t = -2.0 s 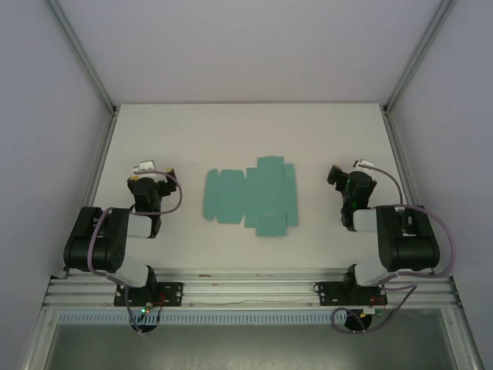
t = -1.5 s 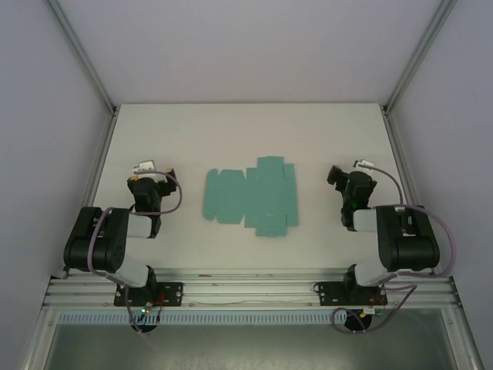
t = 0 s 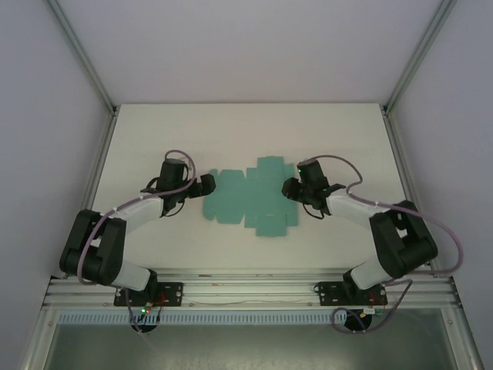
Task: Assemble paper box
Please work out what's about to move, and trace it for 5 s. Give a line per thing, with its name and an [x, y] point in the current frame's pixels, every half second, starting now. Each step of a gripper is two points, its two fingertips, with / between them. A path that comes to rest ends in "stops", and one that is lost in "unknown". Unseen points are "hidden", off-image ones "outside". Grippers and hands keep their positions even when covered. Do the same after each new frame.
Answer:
teal paper box: [253, 197] [251, 193] [253, 192] [246, 162] [245, 157] [246, 167] [249, 189] [248, 205] [242, 212] [237, 218] [237, 217]
robot's left gripper: [190, 184]/[213, 181] [205, 187]/[223, 185] [220, 185]/[220, 185] [211, 164]/[211, 163] [205, 163]/[205, 163] [190, 169]/[203, 166] [175, 186]/[198, 179] [188, 189]/[209, 182] [202, 178]/[221, 173] [218, 180]/[231, 177] [229, 177]/[234, 176]
robot's right gripper: [281, 188]/[288, 188] [282, 191]/[286, 192] [282, 192]/[287, 193] [295, 171]/[311, 170] [290, 170]/[294, 169] [293, 174]/[293, 174] [288, 191]/[288, 191] [270, 188]/[270, 188] [257, 186]/[257, 186] stops

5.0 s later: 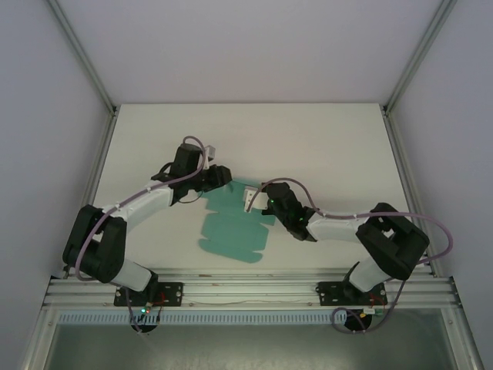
teal paper box: [237, 217] [238, 217] [238, 214] [240, 206] [240, 208] [243, 211] [242, 213] [241, 213] [241, 212] [242, 212] [246, 210]
robot's left gripper: [229, 177]/[234, 176] [231, 177]/[232, 177] [198, 179]/[220, 172] [180, 200]/[202, 193] [196, 194]/[215, 193] [176, 192]/[198, 189] [204, 193]/[214, 195] [214, 189]/[216, 189] [214, 189]/[215, 189] [218, 195]/[218, 196] [237, 202]/[237, 203]
robot's right gripper: [257, 186]/[257, 186] [259, 187]/[259, 187] [261, 185]/[261, 185] [266, 181]/[266, 180] [268, 182]/[268, 182] [270, 187]/[270, 186] [272, 186]/[272, 186] [270, 188]/[270, 188] [269, 187]/[269, 187] [271, 184]/[271, 184] [274, 183]/[274, 183]

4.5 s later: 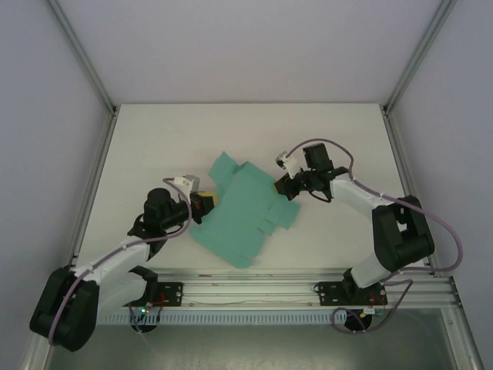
teal paper box: [242, 212] [246, 210] [250, 207] [252, 205] [253, 204] stops
robot's left gripper: [218, 195]/[218, 196] [236, 201]/[237, 202] [238, 199]/[253, 216] [196, 174]/[223, 179] [175, 172]/[200, 163] [193, 173]/[212, 169] [217, 182]/[232, 185] [223, 186]/[237, 191] [234, 179]/[240, 182] [241, 173]/[242, 174] [238, 175]/[242, 176]
robot's right gripper: [271, 185]/[271, 184] [274, 182]/[274, 182] [278, 185]/[278, 185] [270, 175]/[270, 175] [263, 176]/[263, 176] [263, 177]/[263, 177] [264, 177]/[264, 177] stops

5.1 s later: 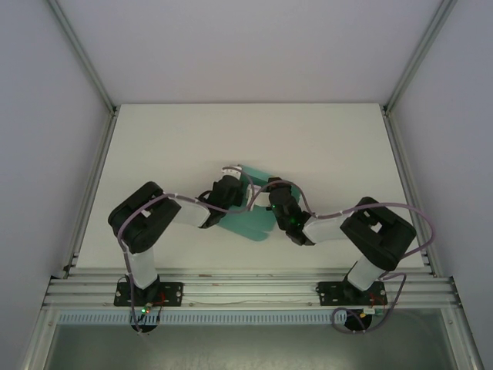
teal paper box: [253, 200] [252, 200] [250, 200] [243, 201] [242, 203] [241, 204] [242, 204] [243, 203] [243, 201] stops
robot's left gripper: [235, 181]/[240, 183] [230, 177]/[238, 180] [237, 177]/[238, 178] [227, 180]/[228, 180] [225, 183]/[226, 183] [223, 185]/[224, 186] [224, 188]/[225, 188] [236, 187]/[236, 188] [240, 181]/[241, 181] [234, 181]/[234, 181] [232, 182]/[233, 182]
robot's right gripper: [266, 179]/[266, 179] [266, 180]/[266, 179] [266, 185]/[266, 176] [279, 179]/[306, 160] [279, 172]/[308, 162] [267, 182]/[293, 171] [271, 193]/[291, 178] [269, 195]/[271, 192] [271, 193]/[278, 182] [281, 177]/[298, 167] [267, 190]/[286, 179]

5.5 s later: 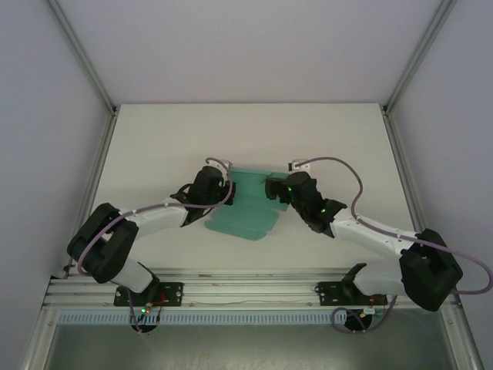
teal paper box: [246, 200] [242, 196] [238, 195] [240, 197] [242, 199] [243, 200] [241, 201] [241, 201] [240, 201] [241, 200] [244, 197]
robot's left gripper: [235, 184]/[236, 184] [224, 176]/[225, 176] [218, 175]/[219, 175] [218, 178]/[219, 178] [222, 183]/[223, 183] [231, 182]/[232, 182] [227, 182]/[228, 182] stops
robot's right gripper: [268, 184]/[294, 177] [279, 190]/[306, 182] [279, 204]/[305, 195] [270, 197]/[295, 188] [266, 193]/[291, 184] [259, 189]/[284, 180] [274, 184]/[299, 173] [299, 184]/[313, 179] [282, 198]/[287, 192] [260, 197]/[266, 189] [258, 186]/[263, 183]

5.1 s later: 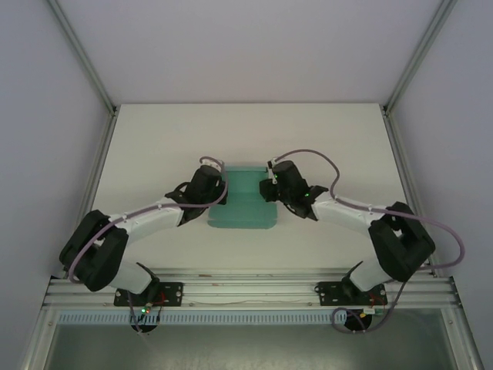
teal paper box: [244, 197] [247, 197] [250, 197] [250, 196] [247, 202] [242, 218] [243, 214] stops
robot's left gripper: [224, 183]/[225, 183] [234, 184]/[234, 184] [234, 185]/[234, 185] [232, 182]/[233, 182] [242, 175]/[243, 175] [241, 203]/[241, 203] [244, 193]/[244, 195] [245, 181]/[248, 199] [239, 144]/[256, 170] [169, 172]/[199, 173] [166, 183]/[195, 180]
robot's right gripper: [259, 185]/[263, 183] [272, 181]/[273, 181] [269, 183]/[273, 182] [257, 182]/[282, 174] [289, 182]/[318, 180] [295, 196]/[324, 194] [303, 196]/[332, 196] [299, 198]/[328, 197] [295, 203]/[322, 195] [252, 200]/[259, 176] [240, 198]/[241, 189]

